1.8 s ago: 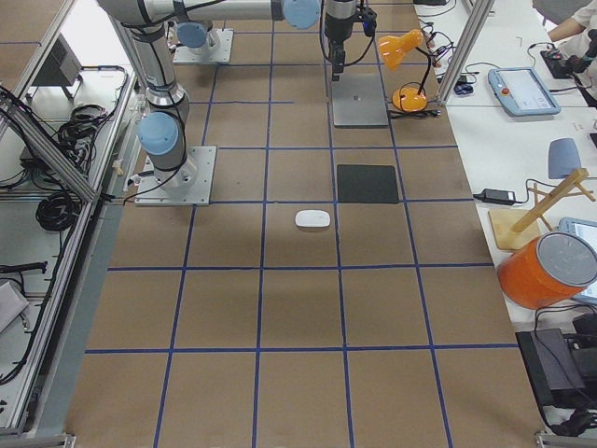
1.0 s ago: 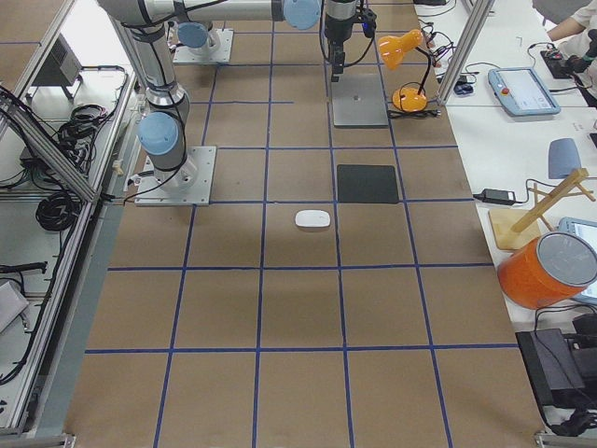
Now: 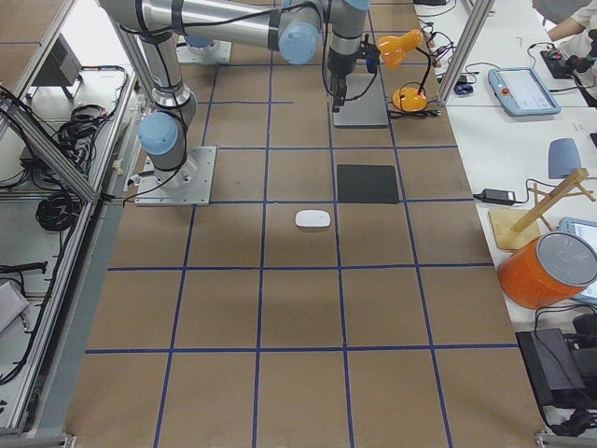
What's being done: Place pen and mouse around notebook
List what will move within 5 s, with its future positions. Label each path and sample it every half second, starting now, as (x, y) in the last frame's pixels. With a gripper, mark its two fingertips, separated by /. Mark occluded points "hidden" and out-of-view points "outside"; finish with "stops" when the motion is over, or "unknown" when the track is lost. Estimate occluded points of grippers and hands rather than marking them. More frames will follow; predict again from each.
white computer mouse: (312, 218) (312, 218) (312, 218) (313, 218) (317, 216) (321, 214) (334, 207) (350, 196) (365, 184) (371, 179) (371, 179)
robot's left gripper: outside outside outside outside outside/(304, 8) (307, 5)/(306, 15) (306, 11)/(305, 18) (305, 14)/(305, 20) (305, 17)/(305, 19) (307, 12)/(308, 14) (320, 4)/(321, 6)
robot's right gripper: (333, 92)/(335, 111) (327, 170)/(327, 192) (329, 197)/(329, 219) (323, 207)/(322, 230) (315, 207)/(315, 230) (315, 212)/(315, 227) (337, 201)/(338, 215) (374, 178)/(376, 191) (375, 173)/(376, 186) (374, 170)/(375, 189) (374, 142)/(377, 161)

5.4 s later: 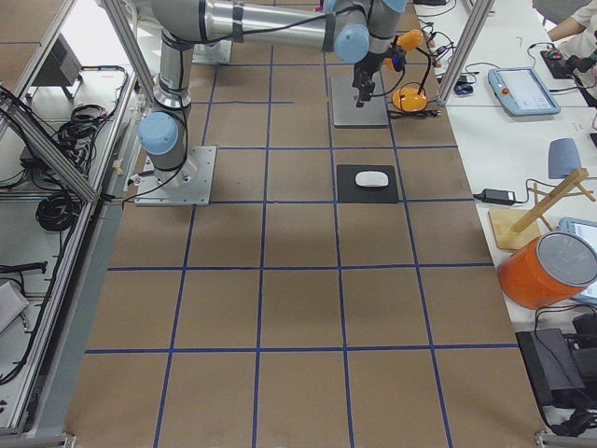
pink pen: hidden hidden hidden (318, 63) (315, 74) (312, 85) (310, 93) stops
robot's left gripper: (324, 9)/(325, 10) (325, 25)/(327, 26) (320, 49)/(323, 50) (316, 68)/(320, 69) (309, 83)/(313, 84) (305, 92)/(309, 93) (310, 98)/(313, 98) (311, 99)/(315, 99) (311, 99)/(315, 99) (311, 97)/(317, 97) (314, 91)/(323, 93)
robot's right gripper: (355, 88)/(359, 107) (321, 60)/(325, 78) (322, 63)/(325, 83) (329, 59)/(332, 77) stops

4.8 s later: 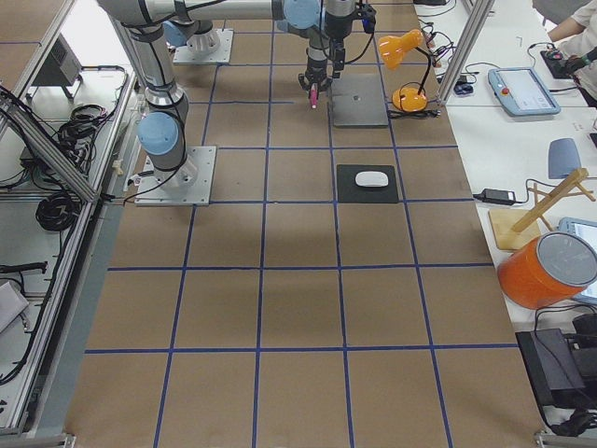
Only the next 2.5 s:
robot's left gripper: (311, 97)/(317, 97) (318, 82)/(331, 85) (325, 50)/(339, 59) (327, 13)/(334, 24) outside/(325, 2) outside

